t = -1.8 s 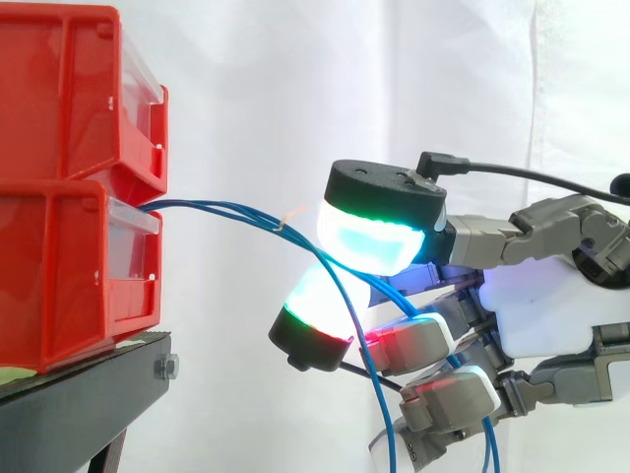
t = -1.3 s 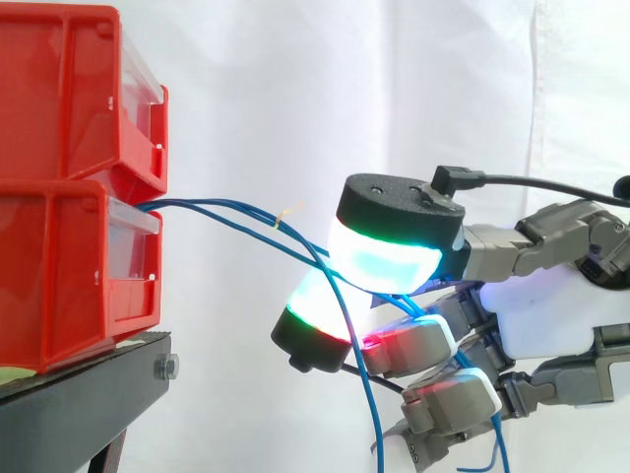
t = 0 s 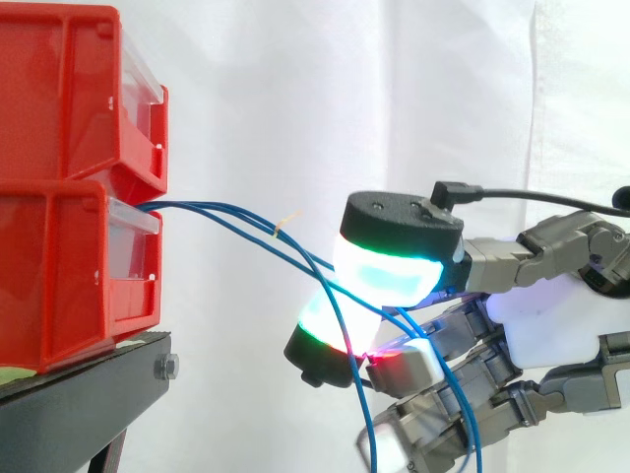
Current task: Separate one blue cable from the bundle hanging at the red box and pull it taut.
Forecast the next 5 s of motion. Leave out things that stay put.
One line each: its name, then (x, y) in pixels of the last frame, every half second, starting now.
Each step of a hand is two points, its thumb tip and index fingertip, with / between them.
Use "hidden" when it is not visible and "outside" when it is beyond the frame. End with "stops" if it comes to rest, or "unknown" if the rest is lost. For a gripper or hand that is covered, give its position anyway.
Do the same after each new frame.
blue cable: (358, 279) (360, 270) (367, 258) (390, 236) (394, 234) (404, 240) (406, 238) (401, 233) (401, 231) stops
blue cable with zip tie: (368, 306) (368, 300) (372, 291) (389, 275) (396, 272) (403, 273) (408, 267) (403, 262) (382, 272) (329, 298) (291, 296)
blue cable with zip tie: (318, 273) (314, 273) (311, 273) (310, 276) (308, 278) (307, 279) (308, 278) (308, 278) (302, 279) (289, 283) (275, 299)
five-fingered robot hand: (354, 276)/(332, 315) (367, 267)/(336, 304) (381, 254)/(344, 291) (399, 230)/(368, 272) (397, 196)/(373, 271) (386, 209)/(377, 273) (385, 210)/(381, 270) (387, 203)/(382, 268) (387, 200)/(381, 265) (384, 201)/(380, 258) (383, 200)/(379, 256)

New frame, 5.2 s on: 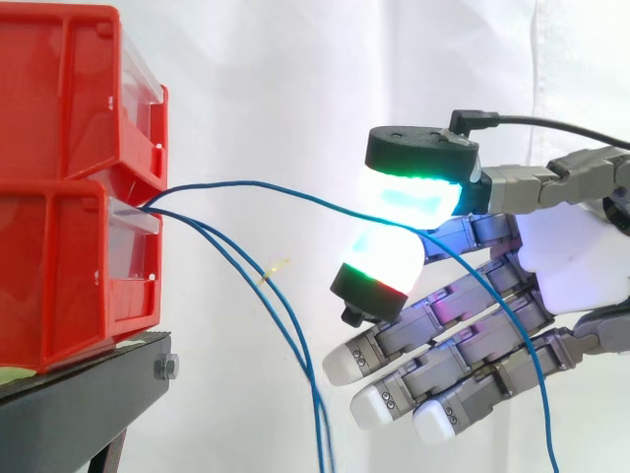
blue cable: (404, 227) (409, 212) (394, 219) (394, 226) (395, 233) (397, 231) (403, 229) (388, 245) (369, 265) (357, 277) (372, 255)
five-fingered robot hand: (383, 200)/(378, 255) (372, 180)/(374, 239) (359, 183)/(359, 244) (363, 190)/(363, 251) (367, 197)/(366, 257) (365, 190)/(361, 258) (363, 178)/(360, 259) (361, 185)/(357, 267) (348, 221)/(343, 308) (339, 242)/(333, 330) (347, 207)/(341, 290)

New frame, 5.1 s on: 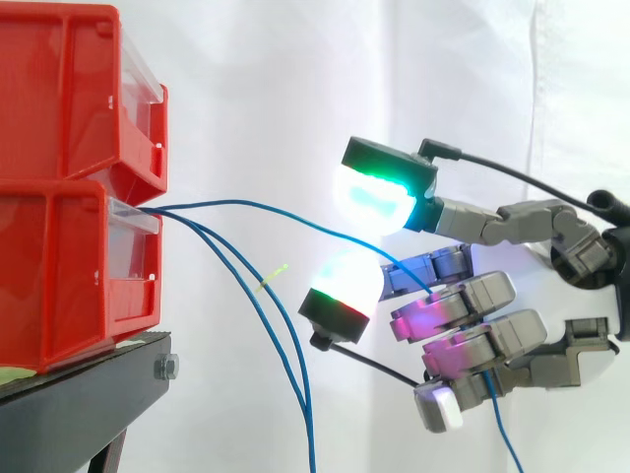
blue cable: (376, 249) (390, 236) (384, 242) (372, 246) (371, 245) (372, 246) (372, 254) stops
five-fingered robot hand: (349, 198)/(344, 280) (365, 174)/(355, 253) (356, 189)/(348, 264) (347, 208)/(337, 277) (345, 214)/(337, 275) (345, 203)/(332, 277) (342, 218)/(331, 275) (342, 222)/(331, 275) (343, 205)/(331, 273) (342, 213)/(336, 272) (342, 212)/(338, 272)

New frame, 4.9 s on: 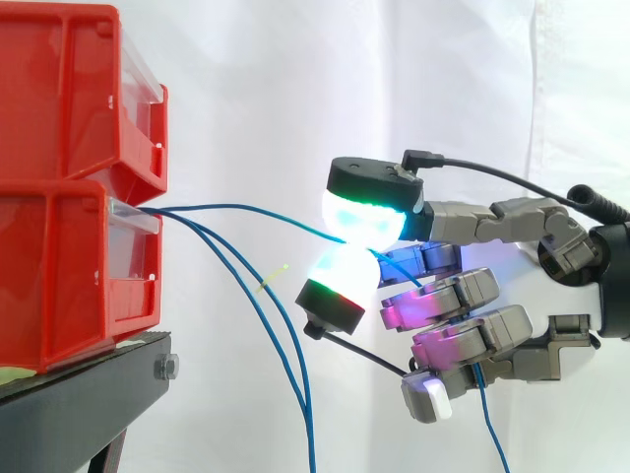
blue cable: (371, 251) (373, 250) (374, 251) (375, 250) (374, 235) (374, 223) (374, 226) (370, 233) (366, 242) stops
five-fingered robot hand: (342, 218)/(339, 272) (345, 190)/(336, 273) (345, 194)/(337, 274) (346, 203)/(337, 272) (336, 193)/(330, 249) (327, 183)/(324, 230) (326, 186)/(324, 236) (327, 187)/(322, 248) (327, 195)/(320, 261) (325, 210)/(322, 266) (325, 211)/(325, 264)

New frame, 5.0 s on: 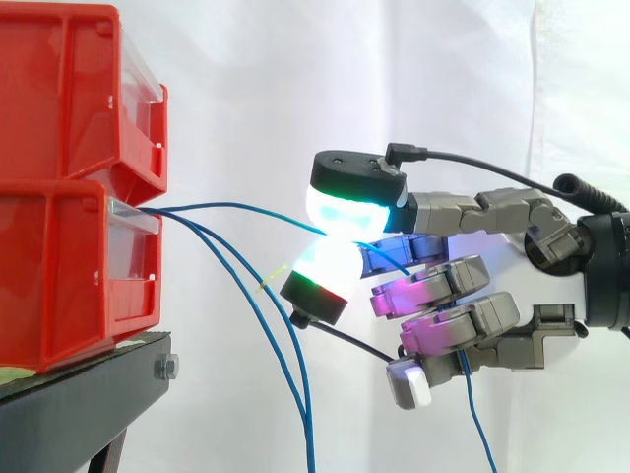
blue cable: (365, 245) (365, 251) (365, 253) (365, 254) (367, 257) (368, 260) (371, 255) (378, 242) (383, 233) stops
five-fingered robot hand: (325, 211)/(325, 264) (324, 219)/(325, 273) (324, 220)/(325, 275) (325, 221)/(325, 277) (329, 221)/(327, 292) (334, 221)/(330, 307) (336, 214)/(331, 297) (336, 191)/(330, 272) (333, 188)/(329, 252) (331, 194)/(330, 245) (331, 195)/(330, 245)

